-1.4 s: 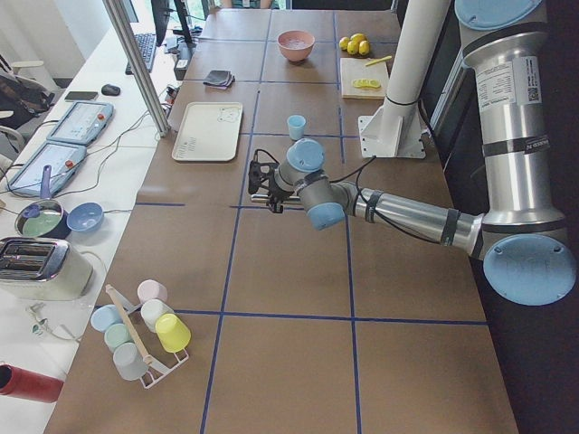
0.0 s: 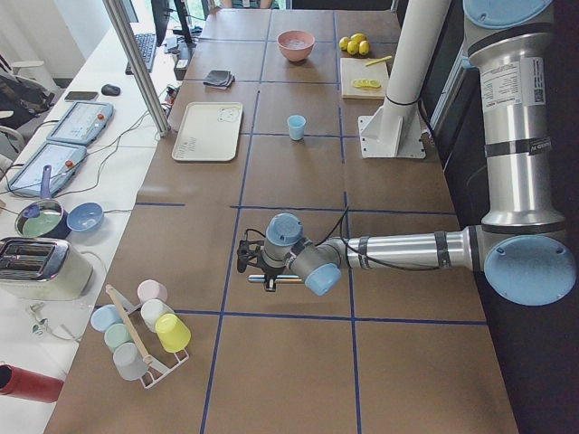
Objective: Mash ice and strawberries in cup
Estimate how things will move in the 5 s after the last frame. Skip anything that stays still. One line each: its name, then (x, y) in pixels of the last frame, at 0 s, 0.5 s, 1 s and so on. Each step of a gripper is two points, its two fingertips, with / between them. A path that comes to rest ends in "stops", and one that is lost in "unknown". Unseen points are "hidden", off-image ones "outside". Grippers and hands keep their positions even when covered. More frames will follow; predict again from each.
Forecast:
metal muddler with black tip: (282, 279) (282, 286) (282, 291) (283, 293) stops
robot's left gripper: (267, 284)/(268, 276) (266, 291)/(267, 283) (267, 295)/(269, 287) (268, 297)/(269, 289) (268, 298)/(269, 290) (266, 302)/(268, 288) (263, 308)/(267, 282) (262, 307)/(269, 281) (258, 319)/(268, 291) (245, 324)/(257, 294) (249, 324)/(258, 291)

